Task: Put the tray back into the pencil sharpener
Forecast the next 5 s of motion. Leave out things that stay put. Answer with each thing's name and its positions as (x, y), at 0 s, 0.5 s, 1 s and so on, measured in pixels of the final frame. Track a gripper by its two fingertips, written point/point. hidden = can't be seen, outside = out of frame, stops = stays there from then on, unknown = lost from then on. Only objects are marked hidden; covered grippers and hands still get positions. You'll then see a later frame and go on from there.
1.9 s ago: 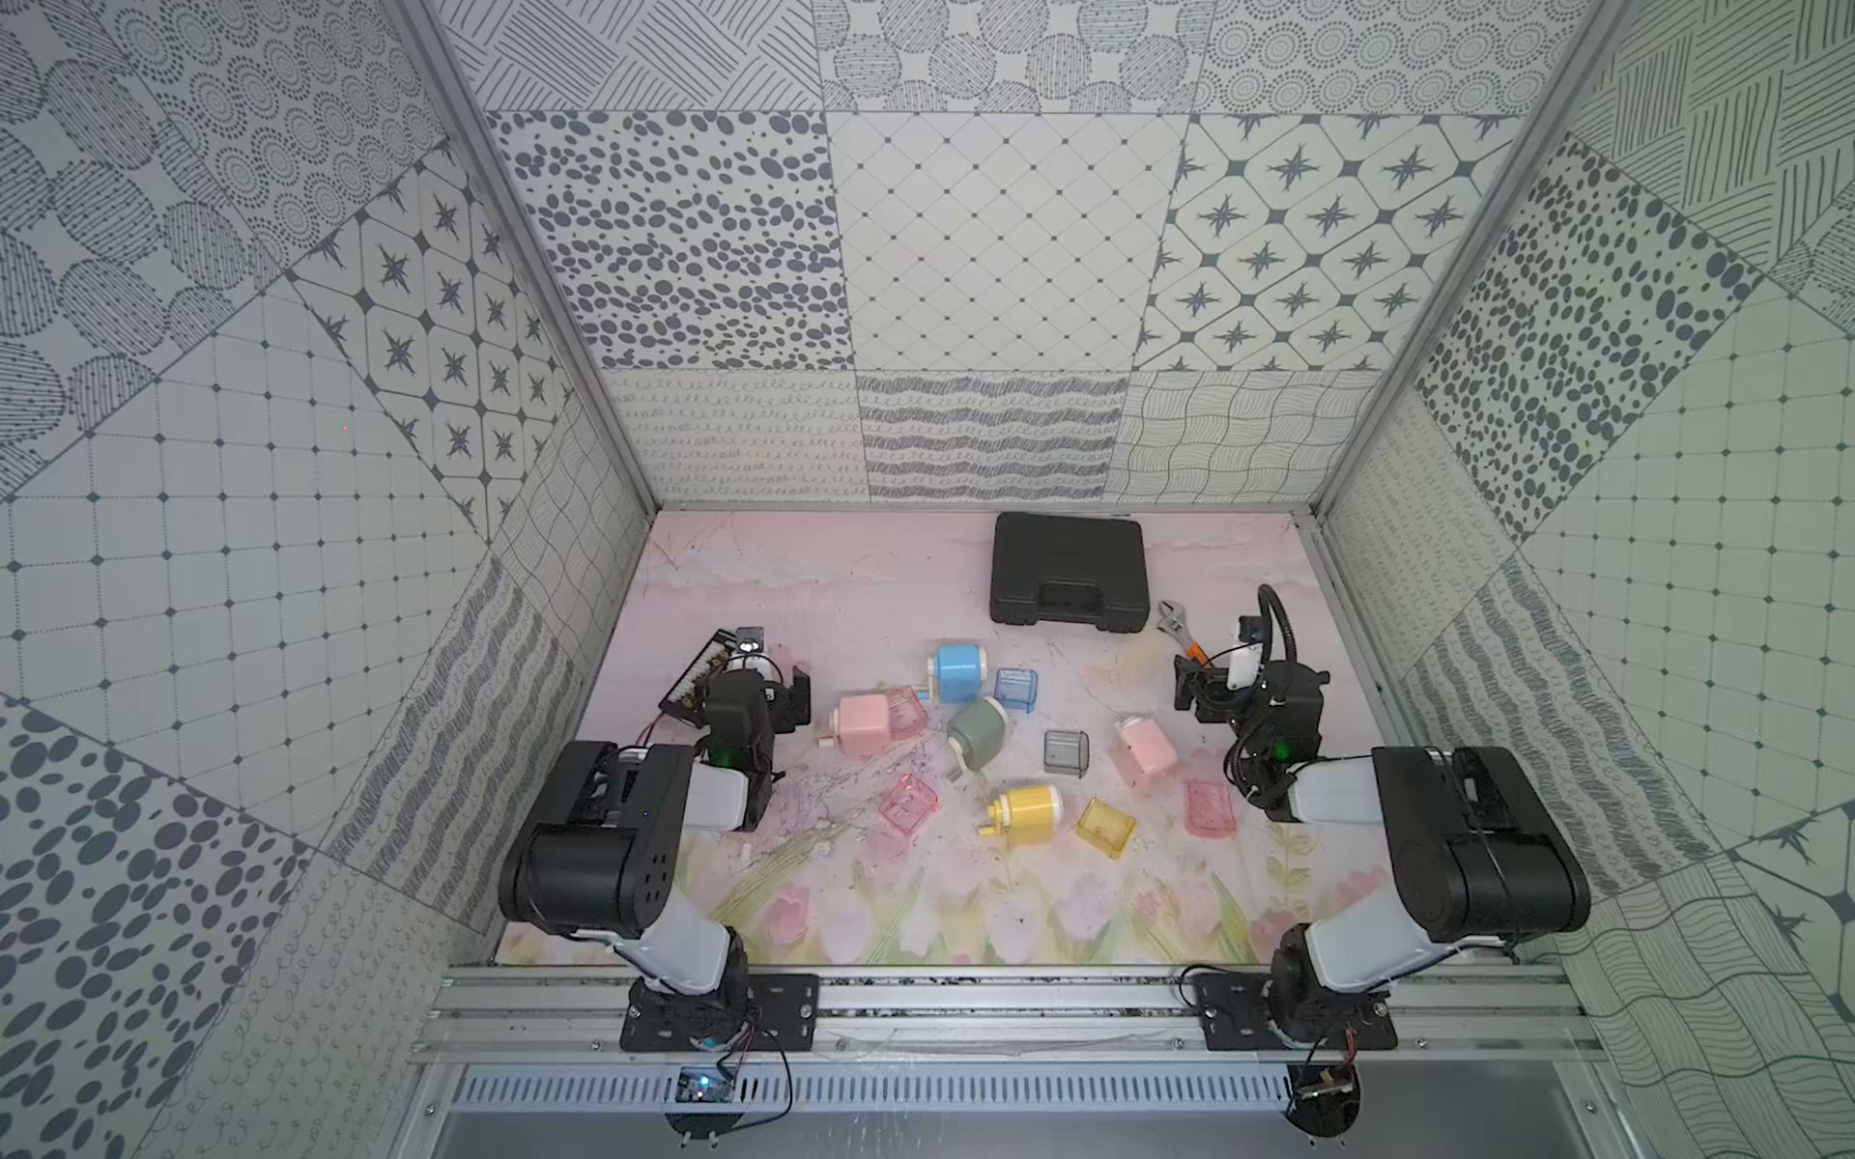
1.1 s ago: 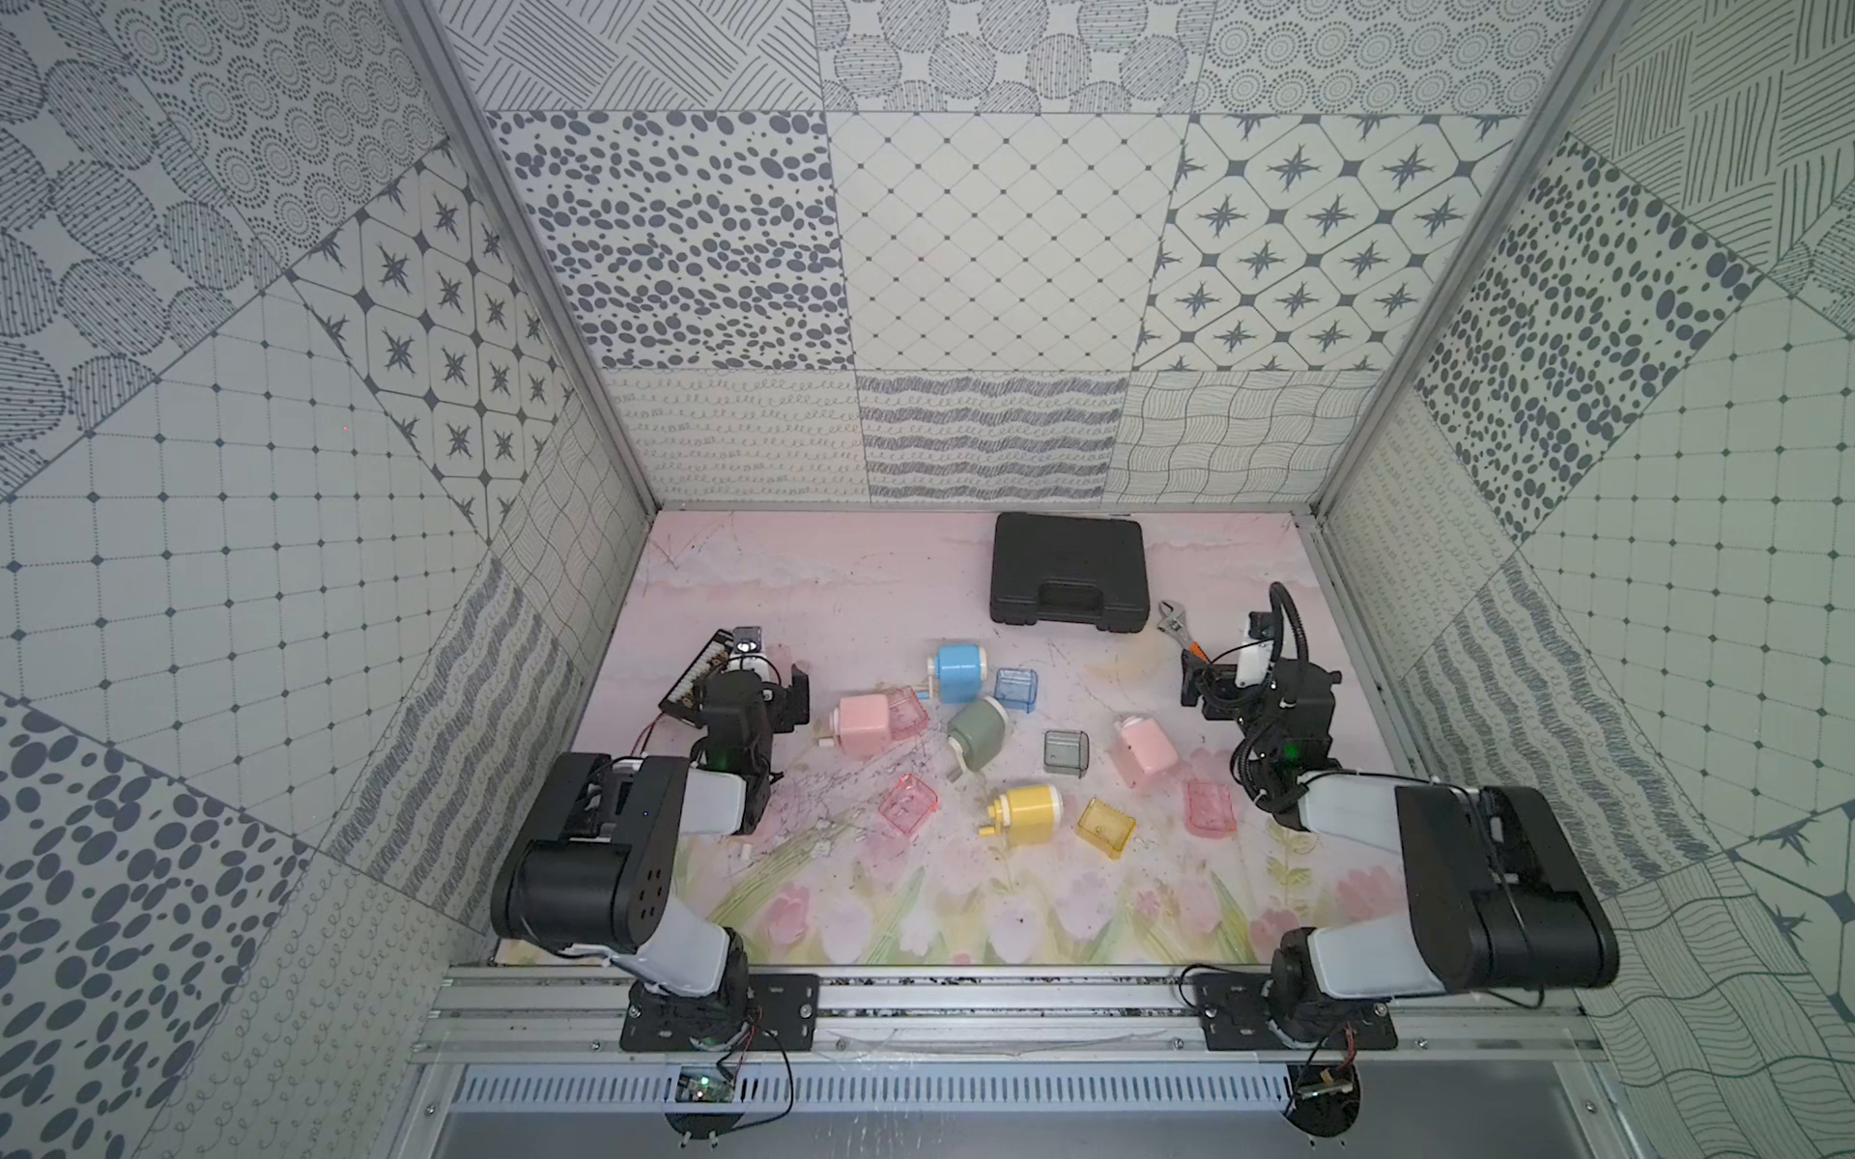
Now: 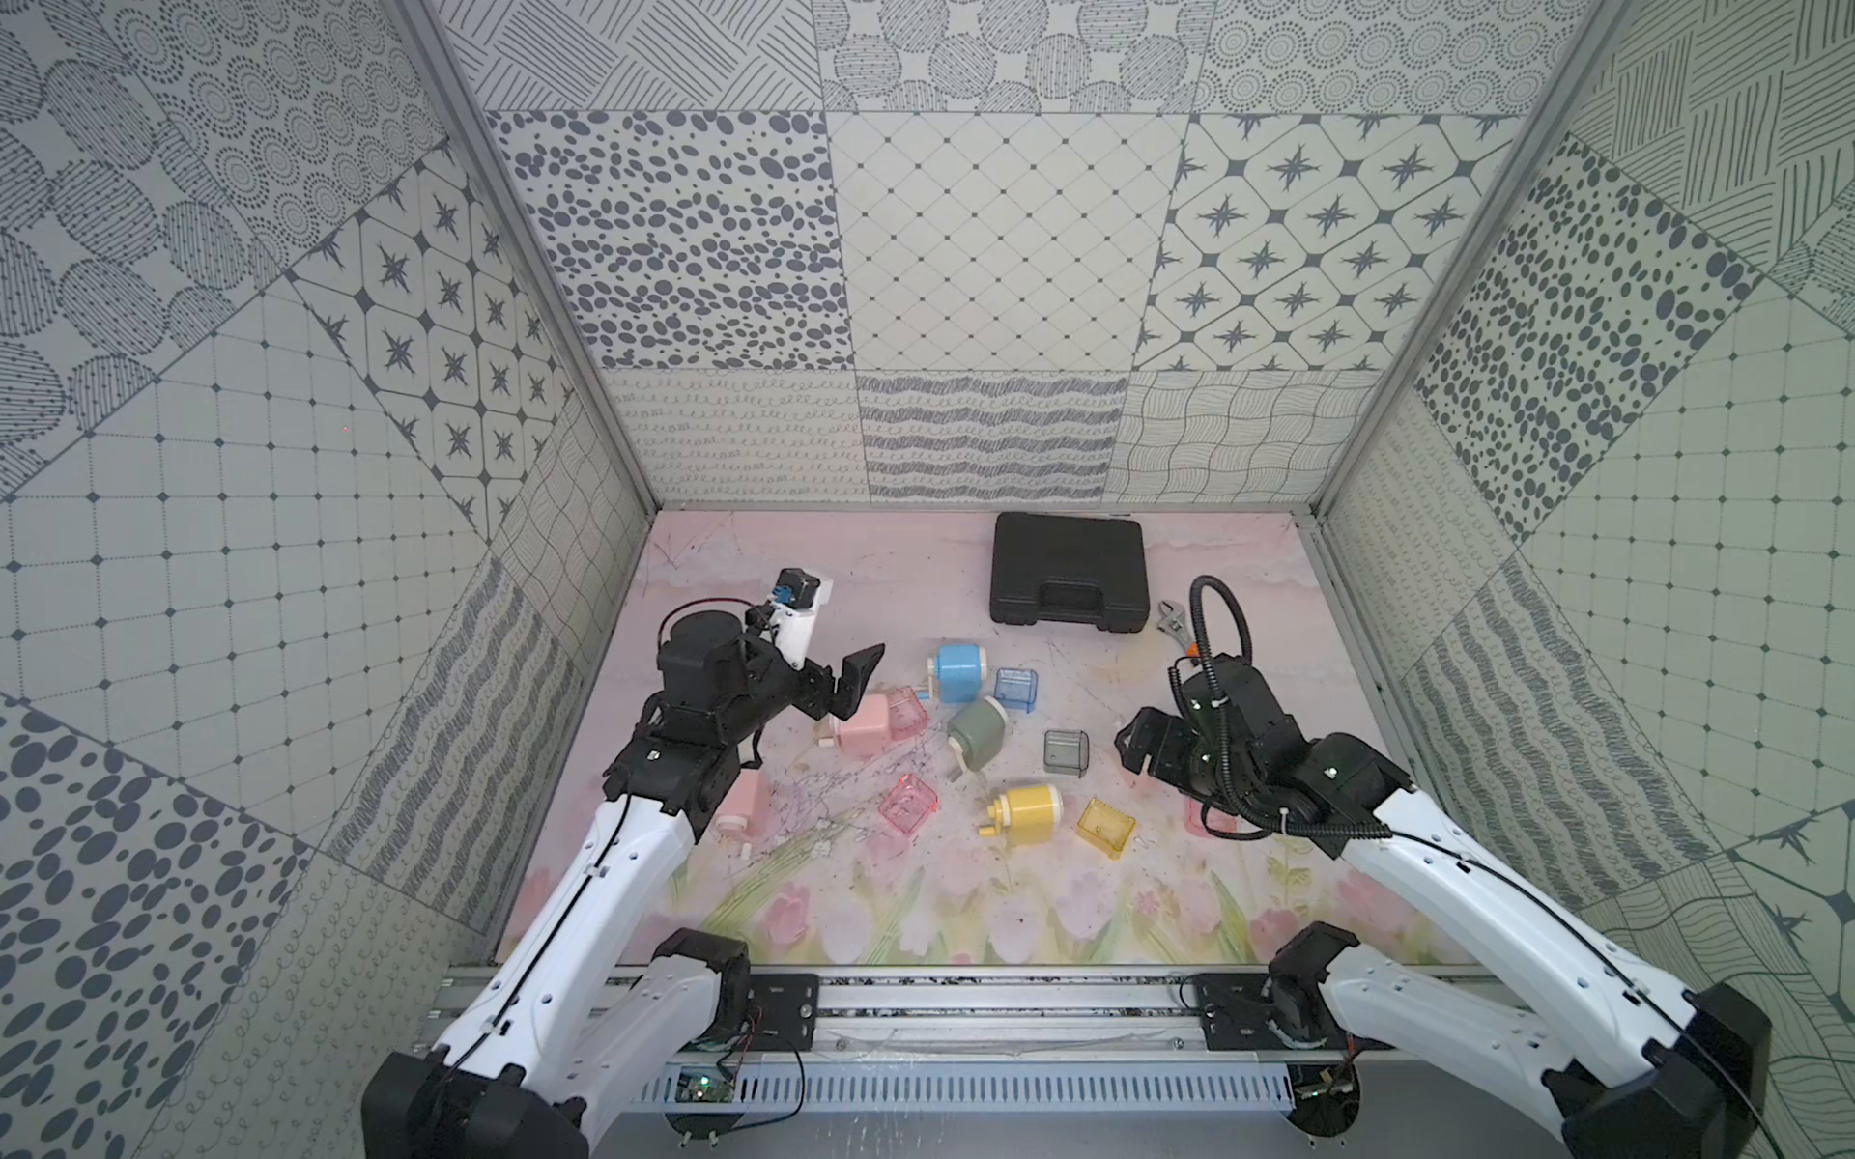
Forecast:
robot's left gripper: (812, 610)/(878, 646) (922, 703)/(961, 770) (948, 741)/(976, 815) (959, 732)/(985, 808) (954, 748)/(973, 827) (939, 768)/(956, 850) (935, 771)/(951, 852) (964, 756)/(979, 831) (1016, 749)/(1025, 820) (1018, 773)/(1024, 834) (1017, 802)/(1018, 840)
robot's right gripper: (1120, 738)/(1181, 767) (1110, 822)/(1158, 840) (1114, 826)/(1139, 840) (1125, 830)/(1136, 837) (1131, 835)/(1132, 835) (1119, 839)/(1120, 839) (1108, 843)/(1129, 845) (1129, 809)/(1162, 818) (1147, 808)/(1181, 820) (1145, 804)/(1177, 818) (1125, 819)/(1152, 831)

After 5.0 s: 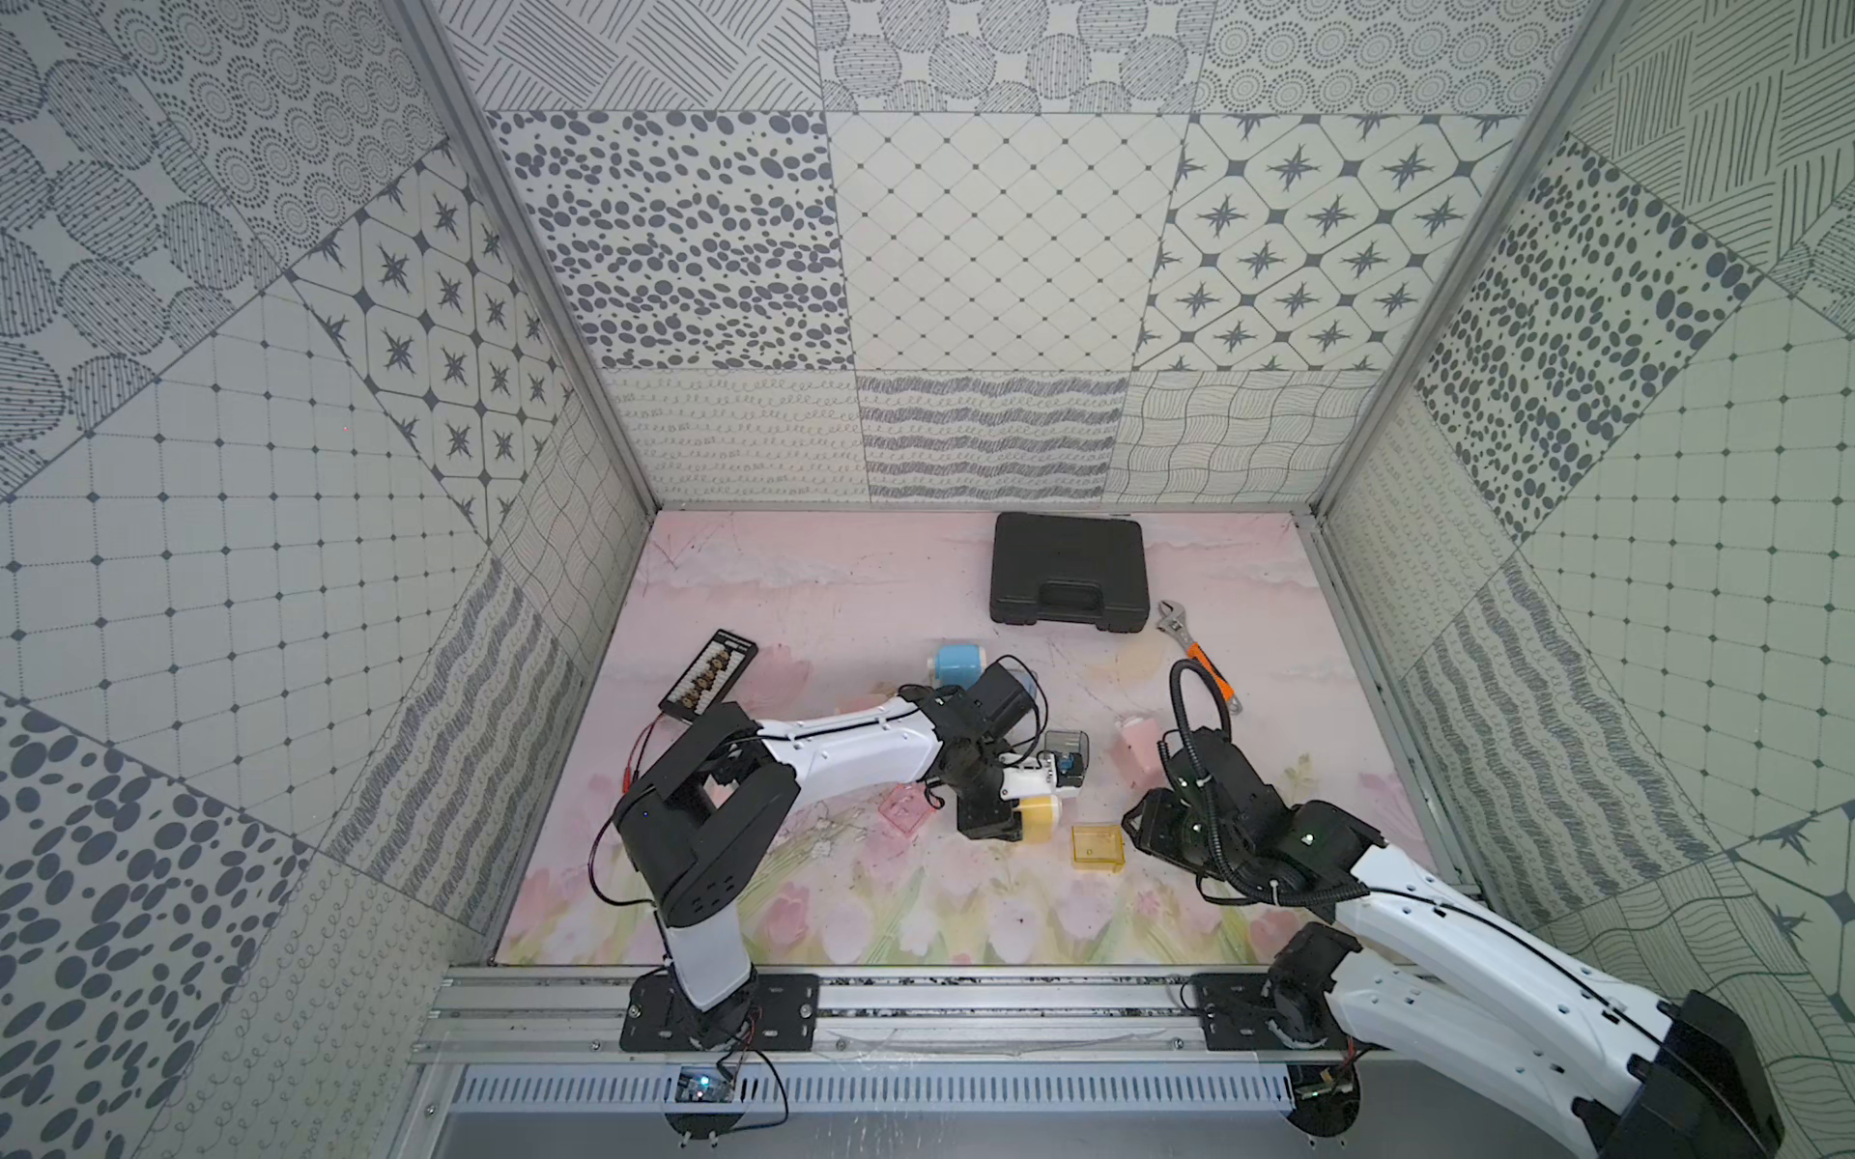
yellow pencil sharpener: (1026, 814) (1029, 823) (1043, 843) (1049, 846) (1052, 846) (1055, 849) (1055, 849) (1055, 849) hidden hidden (806, 643)
robot's left gripper: (1017, 802)/(1018, 840) (1019, 811)/(1020, 846) (1034, 827)/(1033, 863) (1038, 827)/(1037, 864) (1040, 827)/(1038, 864) (1041, 827)/(1039, 865) (1045, 828)/(1043, 866) (1042, 823)/(1041, 861) (978, 697)/(1004, 726) (812, 617)/(846, 621) (786, 649)/(818, 646)
robot's right gripper: (1125, 819)/(1152, 831) (1110, 830)/(1126, 838) (1105, 851)/(1120, 858) (1096, 848)/(1109, 854) (1080, 837)/(1091, 842) (1113, 830)/(1122, 836) (1078, 853)/(1083, 856) (1092, 838)/(1102, 844) (1120, 823)/(1135, 830) (1096, 800)/(1113, 806) (1090, 793)/(1106, 799)

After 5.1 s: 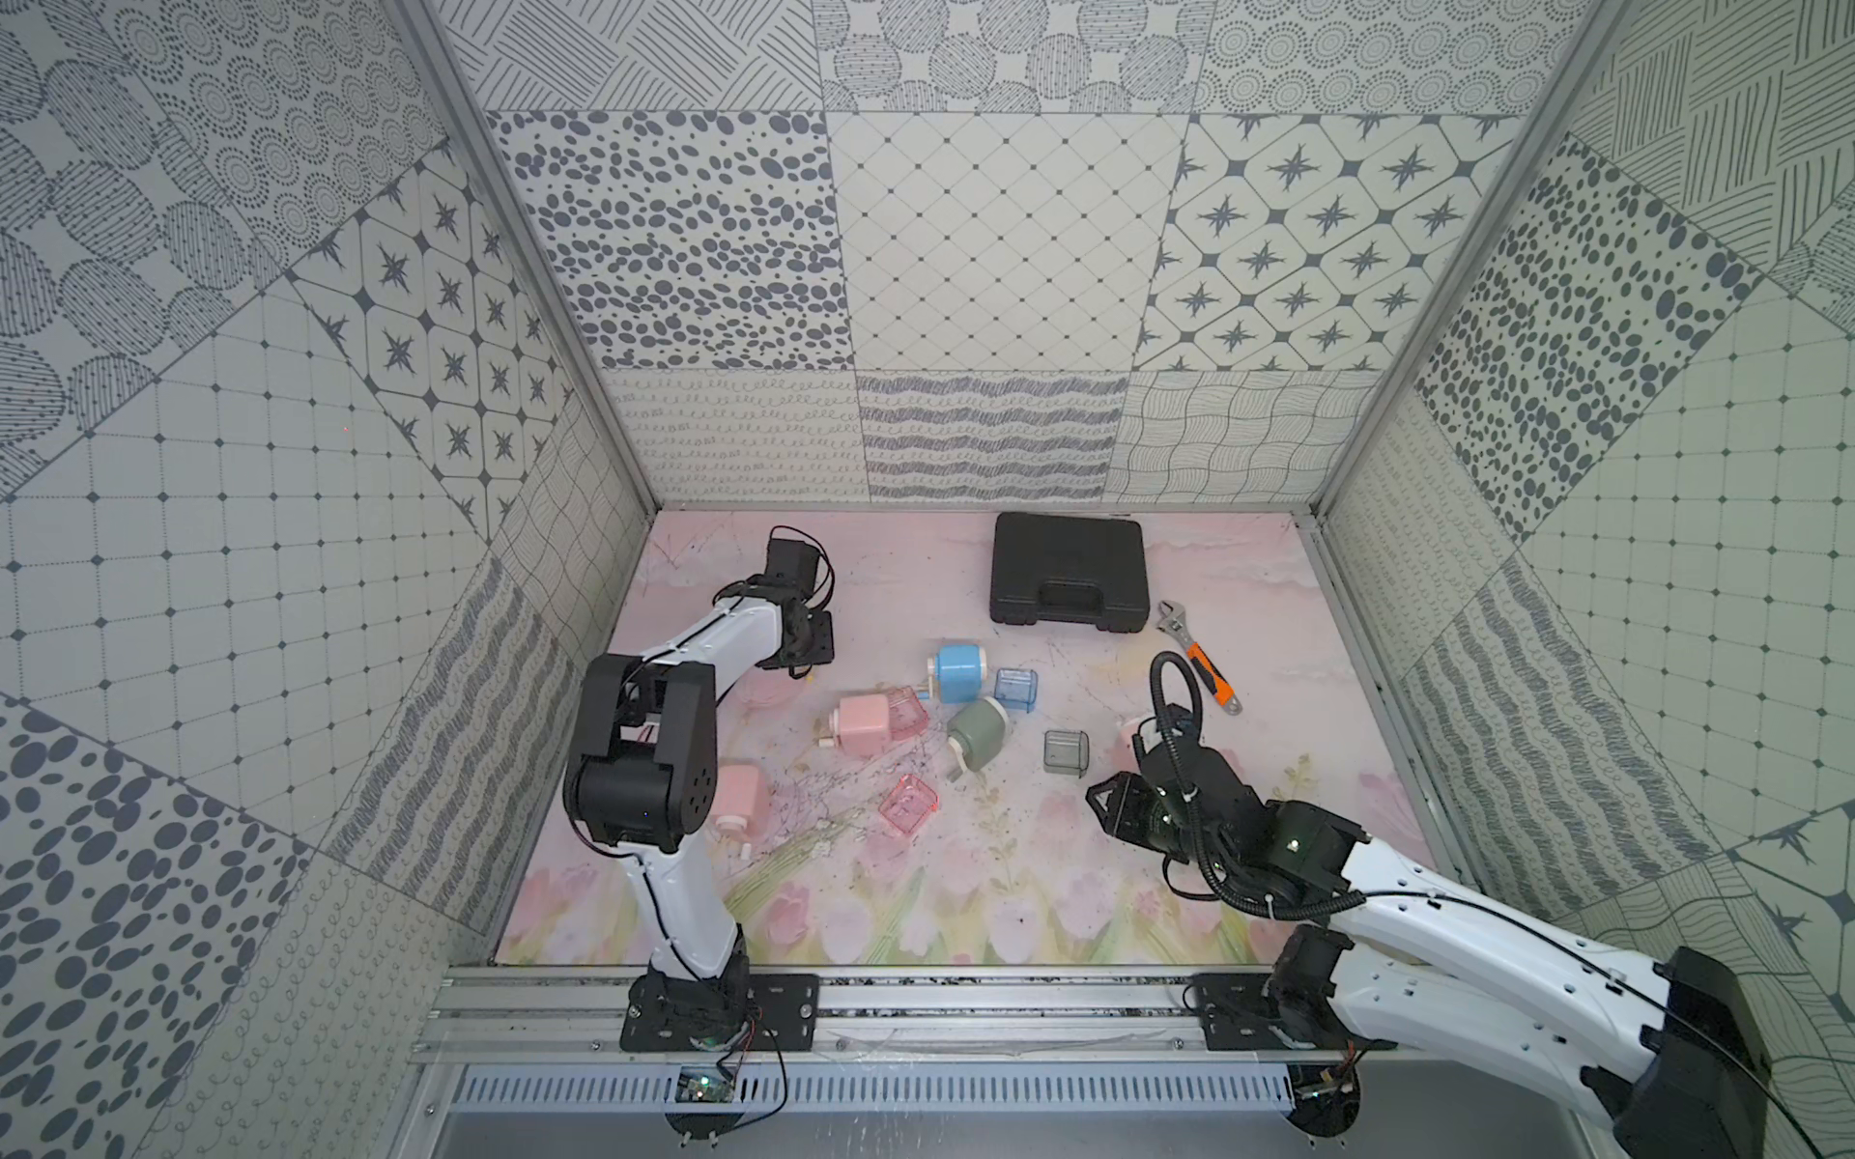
clear pink tray: (907, 803) (907, 803) (907, 803) (907, 803) (907, 803) (907, 803) (907, 803) (907, 803) (907, 803) (907, 800) (968, 823)
robot's left gripper: (789, 652)/(820, 649) (796, 650)/(827, 648) (778, 642)/(841, 638) (769, 638)/(834, 635) (855, 644)/(909, 670) (878, 659)/(931, 707) (692, 652)/(777, 645) (624, 677)/(713, 648) (608, 698)/(695, 663) (609, 695)/(694, 659) (649, 654)/(738, 635)
robot's right gripper: (1089, 793)/(1106, 799) (1089, 795)/(1107, 801) (1093, 799)/(1111, 805) (1085, 793)/(1105, 799) (1083, 793)/(1105, 800) (1025, 813)/(1051, 810) (903, 786)/(926, 773) (907, 785)/(928, 772) (910, 791)/(922, 784) (920, 788)/(921, 788) (989, 809)/(989, 808)

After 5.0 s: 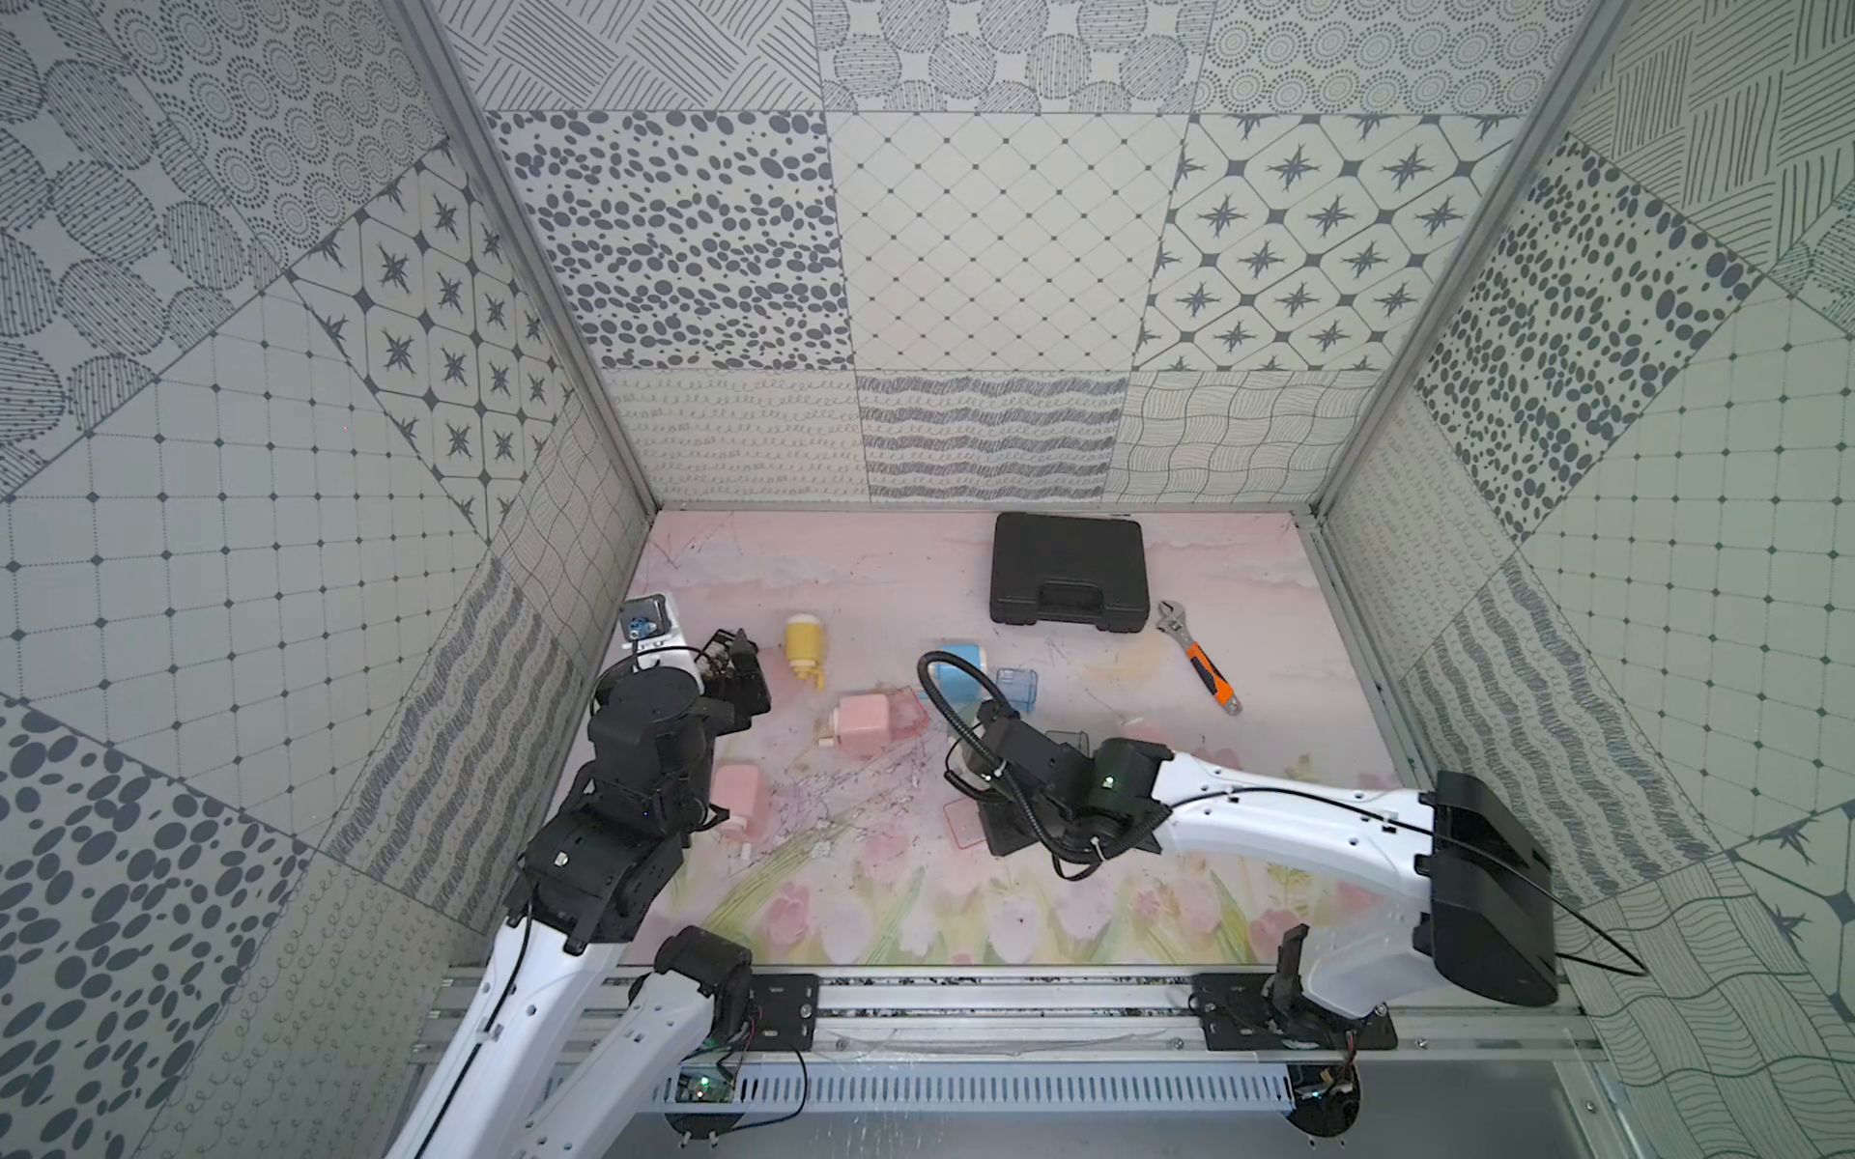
pink pencil sharpener: (861, 721) (861, 721) (861, 721) (861, 721) (861, 721) (861, 721) (866, 726) (897, 757) (949, 826) (974, 834) (987, 834)
clear pink tray: (968, 823) (1055, 832) stops
robot's left gripper: (649, 654)/(738, 635) (757, 628)/(832, 652) (843, 644)/(889, 700) (859, 677)/(880, 743) (850, 679)/(860, 745) (852, 706)/(857, 752) (853, 713)/(856, 748) (887, 732)/(886, 776) (940, 811)/(938, 857) (966, 814)/(965, 858) (967, 802)/(968, 861)
robot's right gripper: (989, 809)/(990, 809) (1079, 835)/(1080, 835) (1059, 839)/(1084, 840) (1061, 810)/(1095, 814) (1065, 812)/(1098, 815) (1065, 817)/(1099, 820) (1067, 817)/(1099, 820) (1069, 812)/(1099, 817) (1084, 828)/(1112, 834) (1108, 840)/(1136, 847) (1092, 832)/(1120, 840)

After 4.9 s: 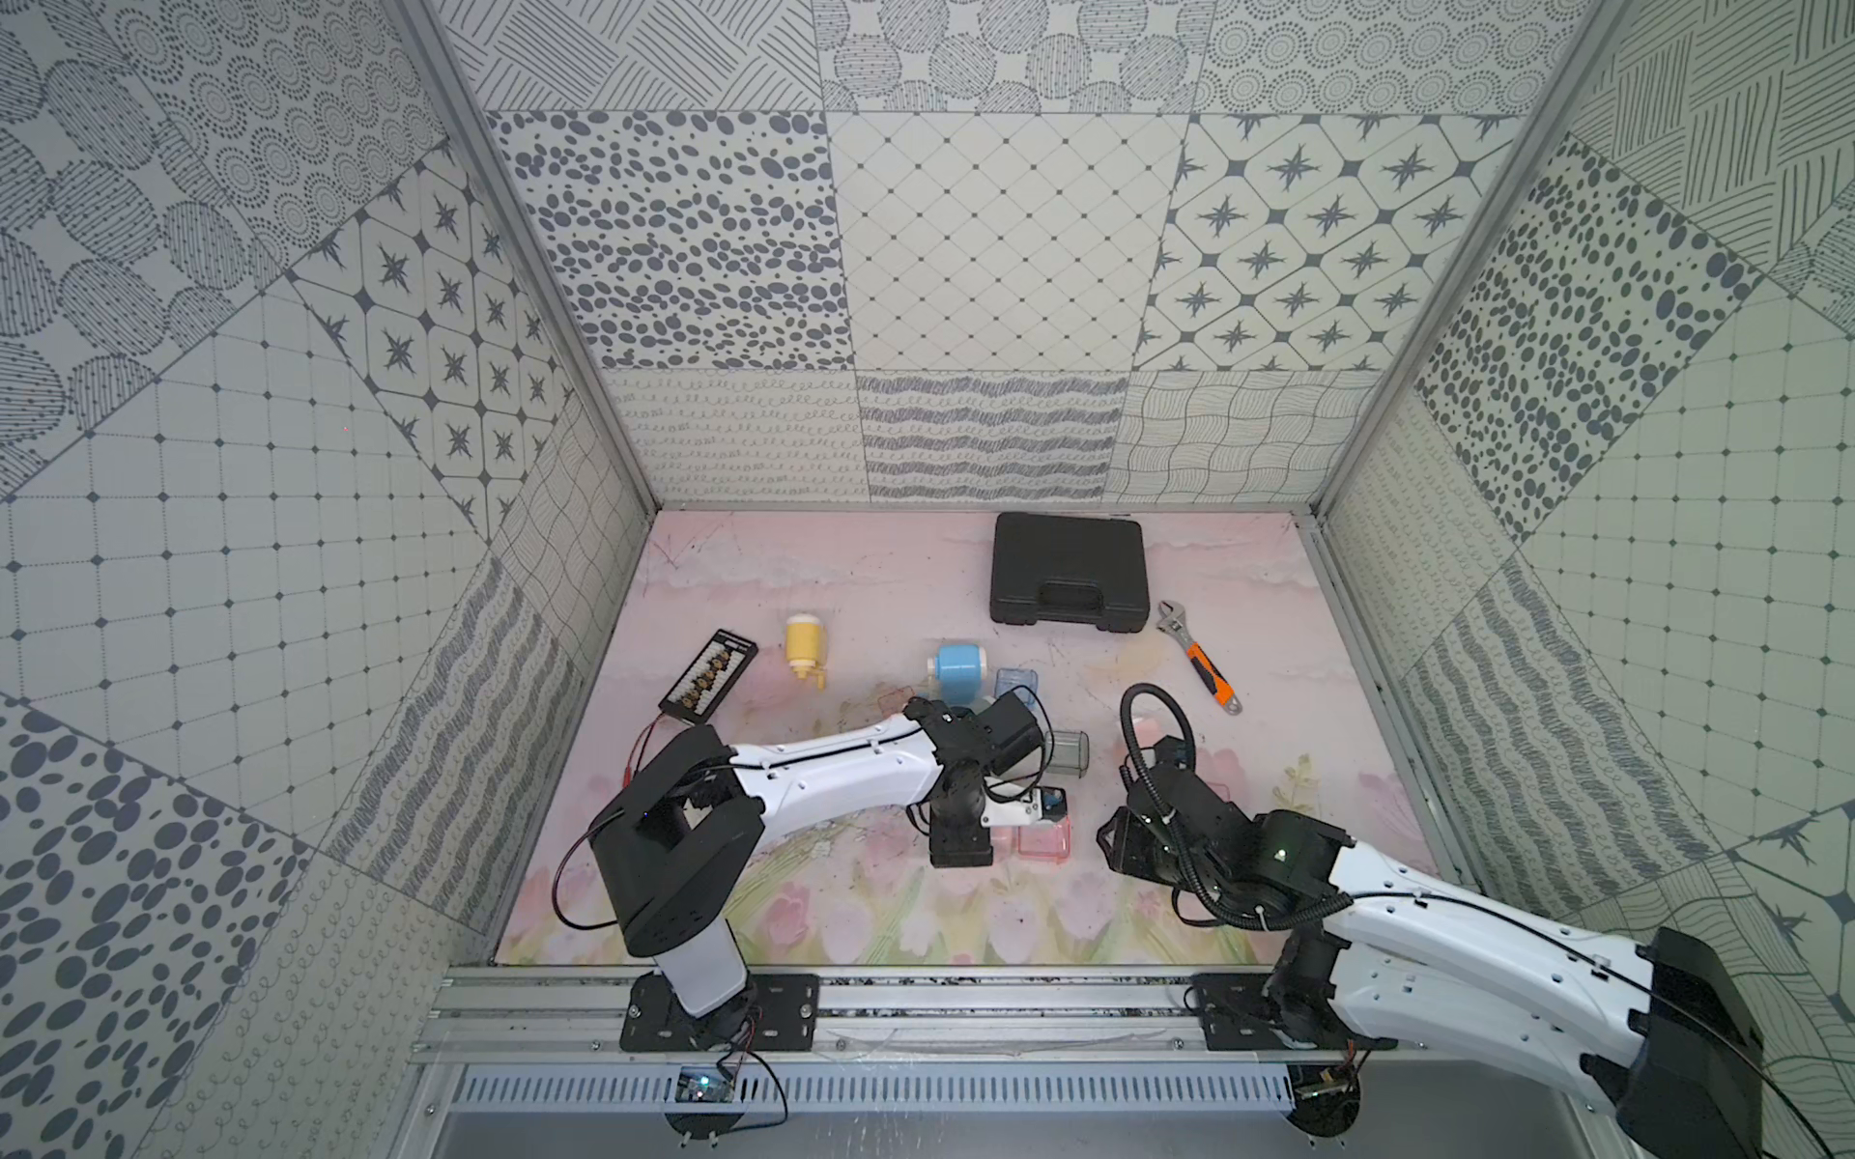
pink pencil sharpener: (988, 834) (981, 832) (984, 832) (988, 832) (991, 832) (991, 832) (991, 828) (979, 791) (927, 690) hidden hidden
clear pink tray: (1040, 834) (1040, 834) (1033, 834) (1023, 834) (1017, 834) (1013, 833) (1003, 828) (1006, 814) hidden hidden hidden
robot's left gripper: (969, 805)/(970, 863) (958, 802)/(963, 857) (966, 811)/(970, 855) (971, 810)/(975, 854) (975, 809)/(979, 852) (976, 809)/(980, 852) (975, 808)/(979, 852) (974, 779)/(985, 824) (886, 674)/(926, 694) (823, 653)/(865, 651) (834, 666)/(871, 661)
robot's right gripper: (1099, 835)/(1127, 843) (1071, 820)/(1095, 829) (1054, 837)/(1069, 842) (1035, 834)/(1048, 838) (1025, 825)/(1041, 830) (1051, 833)/(1070, 839) (1023, 841)/(1044, 848) (1083, 804)/(1106, 814) (1083, 809)/(1108, 818) (1069, 798)/(1092, 808) (1070, 801)/(1094, 811)

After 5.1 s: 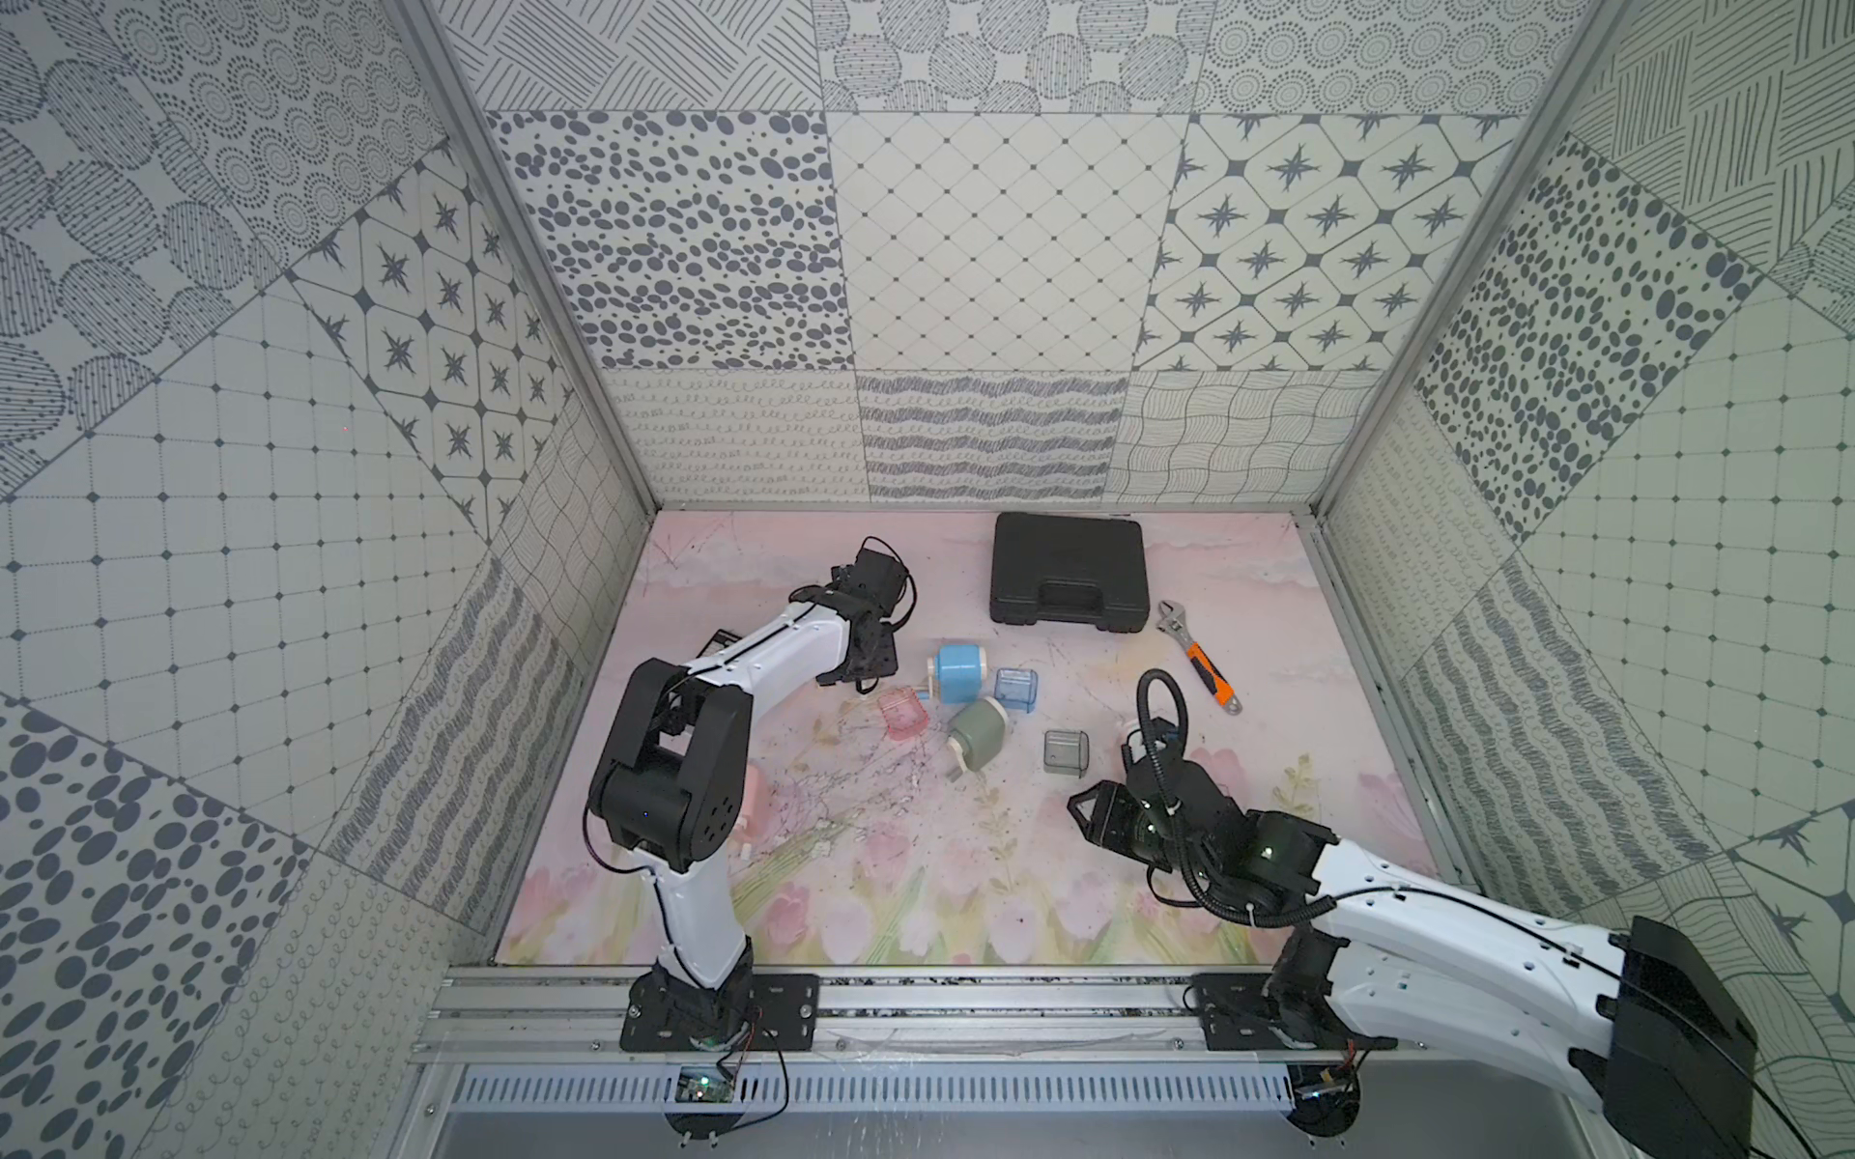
clear pink tray: (901, 713) (901, 713) (901, 713) (901, 713) hidden hidden hidden hidden hidden hidden (994, 852)
robot's left gripper: (838, 667)/(875, 662) (847, 662)/(883, 657) (839, 653)/(894, 648) (805, 634)/(864, 627) (689, 683)/(751, 658) (654, 708)/(721, 676) (648, 713)/(715, 680) (649, 712)/(717, 680) (647, 713)/(714, 680) (637, 731)/(704, 696) (655, 732)/(725, 704)
robot's right gripper: (1071, 802)/(1094, 812) (1072, 804)/(1096, 814) (1073, 807)/(1098, 817) (1016, 753)/(1042, 754) (875, 705)/(899, 696) (856, 714)/(880, 703) (869, 728)/(888, 719) (871, 718)/(881, 713) (873, 717)/(873, 717) (875, 743)/(876, 743) (965, 833)/(965, 833)

